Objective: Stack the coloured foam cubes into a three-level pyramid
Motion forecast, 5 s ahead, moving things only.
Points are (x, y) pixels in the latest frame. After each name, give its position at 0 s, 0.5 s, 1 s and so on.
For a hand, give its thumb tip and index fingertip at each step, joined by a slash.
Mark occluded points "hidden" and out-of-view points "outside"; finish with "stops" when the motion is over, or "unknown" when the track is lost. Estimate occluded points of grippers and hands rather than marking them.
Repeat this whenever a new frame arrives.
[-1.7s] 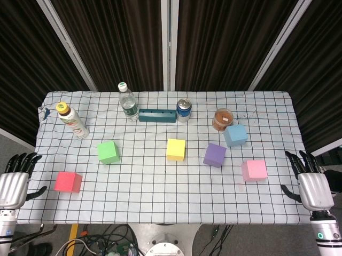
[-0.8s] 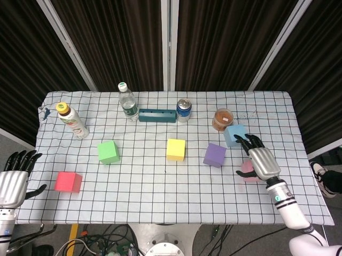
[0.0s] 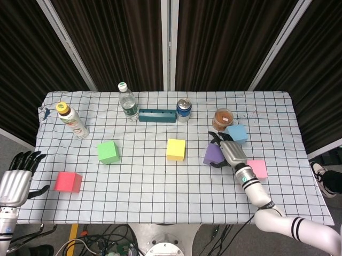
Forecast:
purple foam cube: (214, 155) (207, 151) (195, 151) (189, 150) (186, 149) (183, 150) stops
yellow foam cube: (176, 150) (176, 150) (175, 150) (171, 150) (168, 149) (166, 150) stops
right robot hand: (210, 163)/(208, 132) (202, 158)/(196, 130) (191, 158)/(182, 131) (186, 157)/(177, 131) (182, 157)/(173, 130) (179, 157)/(172, 130) (177, 158)/(169, 132) stops

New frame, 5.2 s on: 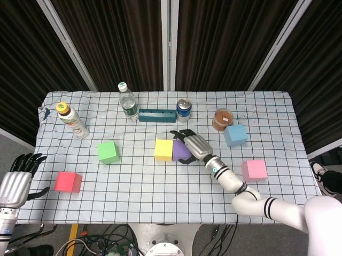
green foam cube: (108, 153) (108, 153) (108, 153) (108, 153) (108, 153) (108, 153) (108, 152) (107, 151) (121, 146) (132, 144) (137, 147)
left robot hand: (49, 188)/(46, 156) (51, 187)/(49, 155) (50, 186)/(48, 155) (64, 175)/(64, 145) (83, 166)/(86, 136) (104, 162)/(108, 134) (112, 162)/(112, 136) (108, 159)/(112, 138) (119, 154)/(128, 133) (132, 152)/(139, 131) (139, 155)/(144, 133)
right robot hand: (178, 160)/(170, 132) (199, 154)/(193, 124) (189, 150)/(182, 123) (204, 150)/(197, 119) (222, 152)/(217, 119) (237, 157)/(234, 122) (241, 158)/(237, 123) (241, 158)/(238, 124) (243, 158)/(241, 124) (245, 159)/(244, 125) (247, 159)/(245, 125)

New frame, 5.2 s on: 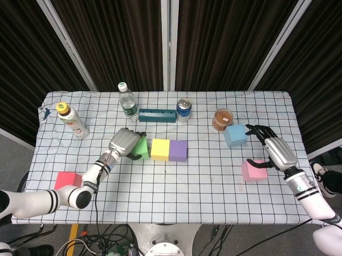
left robot hand: (142, 156)/(146, 134) (142, 157)/(150, 136) (142, 156)/(150, 135) (144, 156)/(152, 135) (145, 157)/(153, 136) (146, 157)/(154, 135) (146, 159)/(154, 134) (137, 157)/(148, 133) (127, 151)/(141, 127) (135, 147)/(150, 123) (135, 146)/(148, 122)

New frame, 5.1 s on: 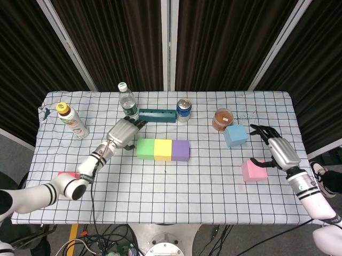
red foam cube: (68, 182) (68, 182) (68, 182) (68, 182) (69, 181) (74, 177) (103, 154) (134, 142) (146, 141) (150, 142) (150, 142)
left robot hand: (135, 146)/(148, 122) (105, 153)/(114, 124) (83, 174)/(91, 145) (72, 189)/(82, 160) (68, 192)/(77, 166) (72, 187)/(77, 166) (101, 164)/(107, 142) (131, 151)/(139, 128) (143, 149)/(152, 125) (146, 151)/(159, 123) (144, 151)/(161, 125)
right robot hand: (250, 158)/(250, 125) (255, 161)/(256, 127) (255, 160)/(256, 126) (253, 159)/(253, 125) (251, 159)/(251, 126) (251, 160)/(252, 126) (256, 158)/(258, 124) stops

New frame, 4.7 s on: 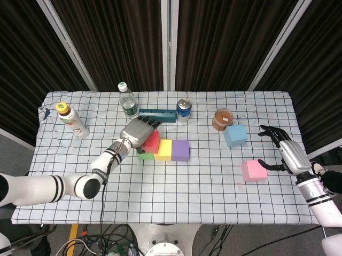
pink foam cube: (254, 171) (254, 171) (254, 171) (254, 171) (254, 171) (254, 171) (254, 171) (254, 171) (253, 169) (245, 163) (225, 153)
left robot hand: (144, 152)/(161, 123) (144, 150)/(160, 127) (146, 149)/(159, 127) (149, 151)/(162, 129) (150, 152)/(163, 129) (150, 153)/(166, 126) (147, 152)/(163, 125) (129, 151)/(142, 120) (111, 154)/(120, 118) (100, 154)/(106, 118) (93, 155)/(97, 120)
right robot hand: (258, 159)/(260, 125) (257, 159)/(259, 125) (259, 159)/(262, 125) (260, 159)/(262, 125) (261, 159)/(264, 125) (260, 159)/(263, 125) (261, 161)/(264, 127) (261, 174)/(264, 138) (259, 180)/(262, 143) (248, 172)/(249, 137) (226, 161)/(223, 126)

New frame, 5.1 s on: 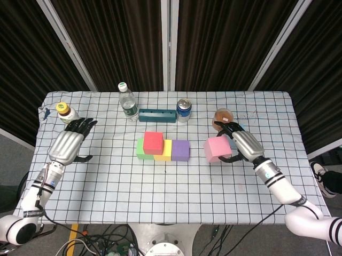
pink foam cube: (217, 149) (191, 143) (179, 142) (177, 143) (176, 144) (175, 144) (174, 144) stops
left robot hand: (92, 156)/(97, 122) (95, 165)/(102, 132) (98, 166)/(106, 133) (97, 166)/(104, 133) (96, 166)/(103, 133) (95, 166)/(102, 132) (95, 166)/(101, 133) stops
right robot hand: (219, 157)/(214, 122) (192, 150)/(188, 116) (179, 150)/(175, 116) (178, 151)/(173, 118) (179, 153)/(175, 119) (178, 152)/(174, 118) (176, 152)/(173, 118) stops

